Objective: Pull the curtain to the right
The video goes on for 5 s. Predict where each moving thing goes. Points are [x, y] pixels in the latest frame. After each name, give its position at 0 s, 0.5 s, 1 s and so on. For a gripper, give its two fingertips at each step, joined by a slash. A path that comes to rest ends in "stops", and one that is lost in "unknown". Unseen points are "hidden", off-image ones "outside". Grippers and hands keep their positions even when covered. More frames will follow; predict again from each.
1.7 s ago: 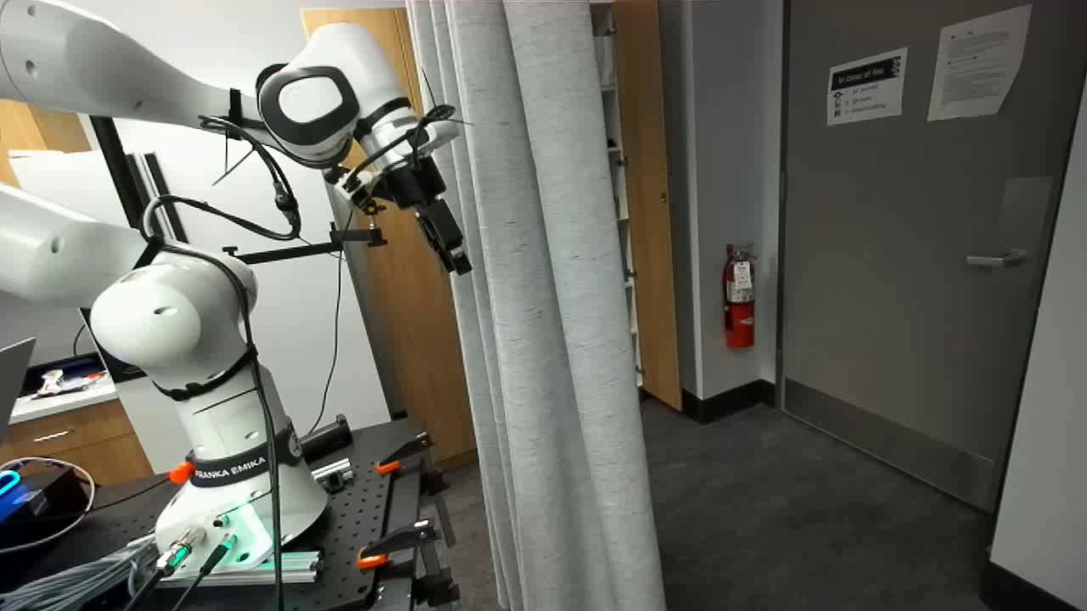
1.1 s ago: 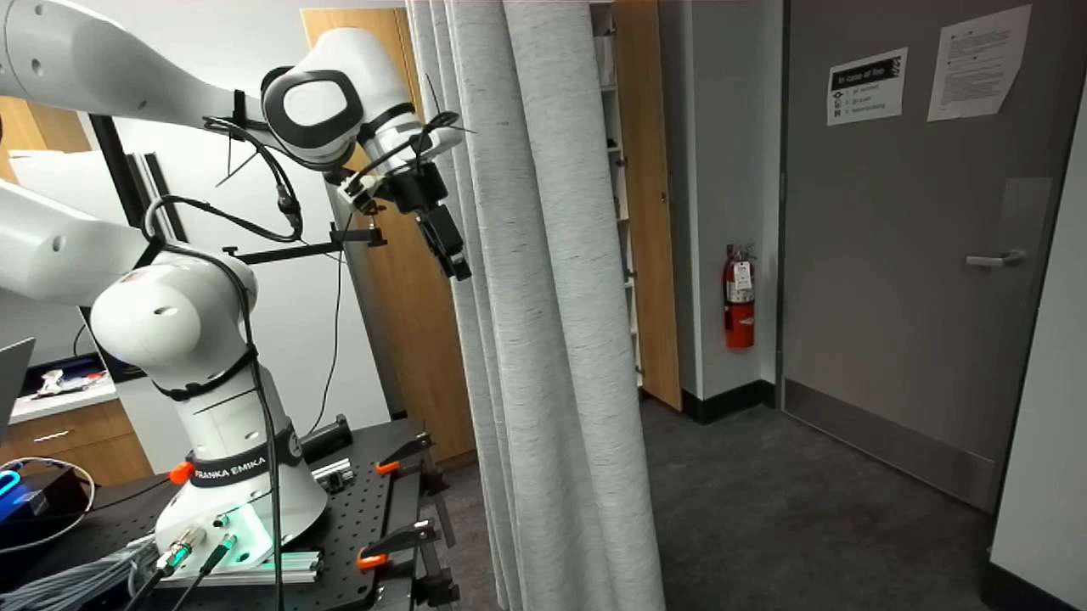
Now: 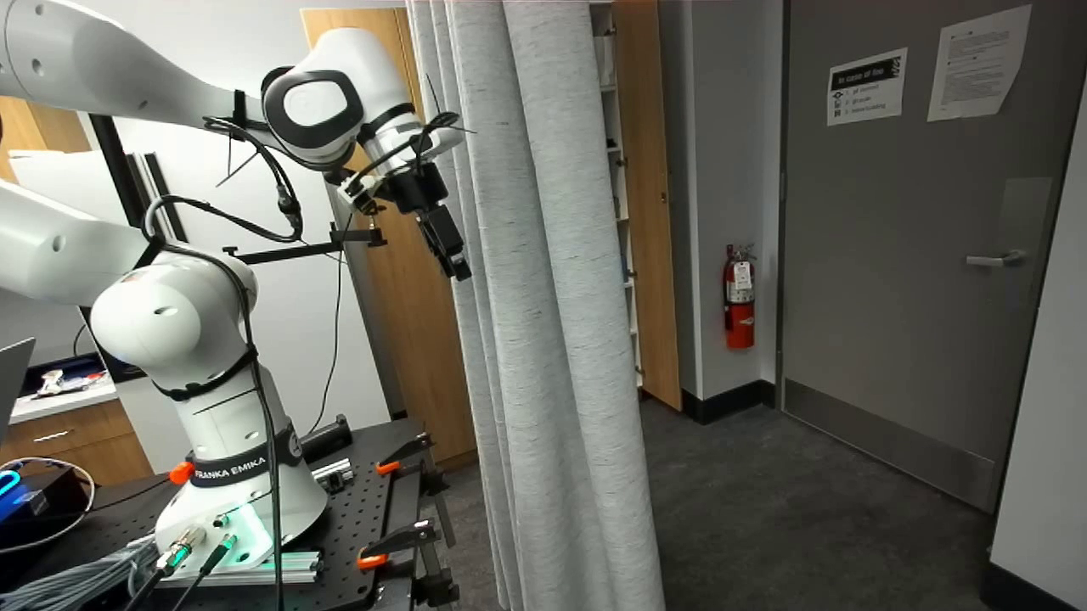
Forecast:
grey curtain: [543, 302] [543, 302] [544, 302] [545, 302] [546, 302] [547, 302] [552, 302] [559, 302] [566, 302] [581, 302] [626, 302]
gripper: [465, 276]/[455, 275] [474, 260]/[462, 260] [502, 233]/[488, 237] [541, 169]/[522, 182] [547, 170]/[527, 183] [567, 170]/[546, 180] [607, 134]/[582, 147] [621, 111]/[601, 123] [623, 108]/[618, 112] [652, 91]/[652, 91] outside

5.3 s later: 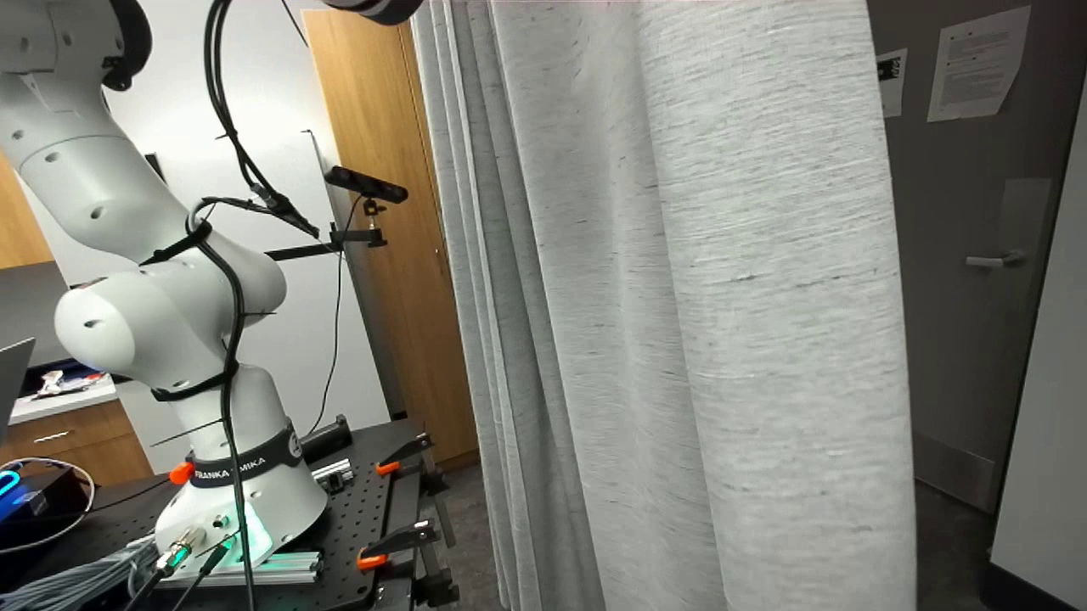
grey curtain: [676, 302] [705, 302] [659, 300] [669, 296] [768, 302] [771, 302] [713, 296] [759, 301] [600, 305] [684, 301] [740, 298]

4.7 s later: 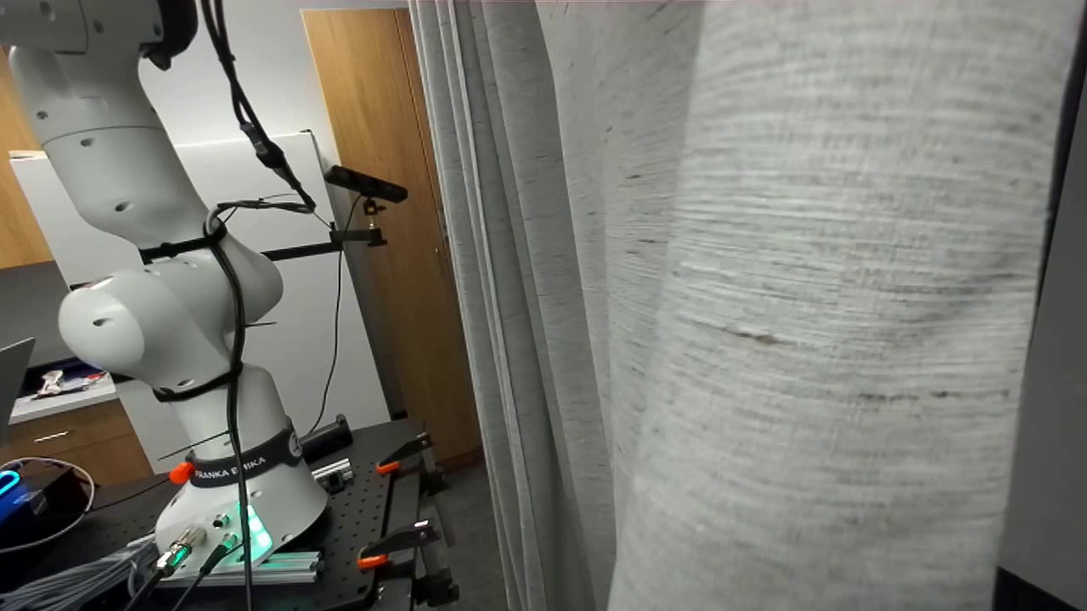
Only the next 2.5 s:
grey curtain: [747, 299] [736, 298] [728, 298] [726, 300] [713, 299] [712, 299]

